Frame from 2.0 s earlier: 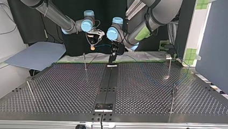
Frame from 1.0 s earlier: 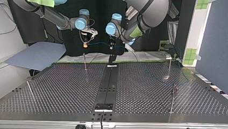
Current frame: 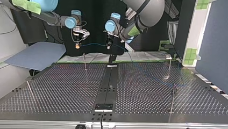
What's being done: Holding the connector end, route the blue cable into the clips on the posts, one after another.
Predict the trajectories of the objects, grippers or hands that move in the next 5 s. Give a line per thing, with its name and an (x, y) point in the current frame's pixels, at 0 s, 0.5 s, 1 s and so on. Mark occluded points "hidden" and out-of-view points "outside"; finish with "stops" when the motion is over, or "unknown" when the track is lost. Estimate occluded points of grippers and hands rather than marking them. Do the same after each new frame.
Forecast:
blue cable: (140, 68) (138, 65) (136, 63) (136, 63) (135, 64) (134, 65) (133, 66) (133, 66) (133, 66) (133, 67) (133, 68)
robot's left gripper: (108, 47) (107, 44) (103, 46) (99, 48) (96, 46) (92, 50) (91, 52) (92, 52) (90, 52) (88, 54) (90, 55)
robot's right gripper: (79, 45) (73, 47) (72, 49) (73, 49) (71, 49) (70, 52) (68, 54) (66, 55) (65, 57) (65, 57) (65, 58)

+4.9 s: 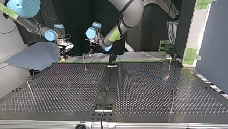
robot's left gripper: (90, 55) (91, 55) (90, 58) (93, 60) (88, 58) (90, 60) (93, 61) (96, 64) (96, 65) (96, 62) (92, 60)
robot's right gripper: (65, 58) (65, 59) (64, 59) (63, 60) (65, 59) (65, 60) (64, 61) (60, 61) (62, 62) stops

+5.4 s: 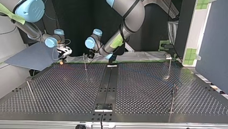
robot's left gripper: (89, 59) (88, 58) (91, 52) (90, 50) (89, 51) (89, 51) (89, 51) (88, 51) (83, 49) (76, 40) (74, 31)

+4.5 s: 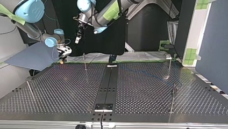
robot's left gripper: (76, 40) (74, 31) (80, 39) (88, 46) (100, 51) (104, 45) (113, 37) (120, 29) (127, 21) (132, 15) (131, 15)
robot's right gripper: (64, 61) (64, 61) (64, 61) (64, 61) (64, 61) (65, 61) (65, 61) (63, 62) (62, 66) (60, 67) (62, 69)

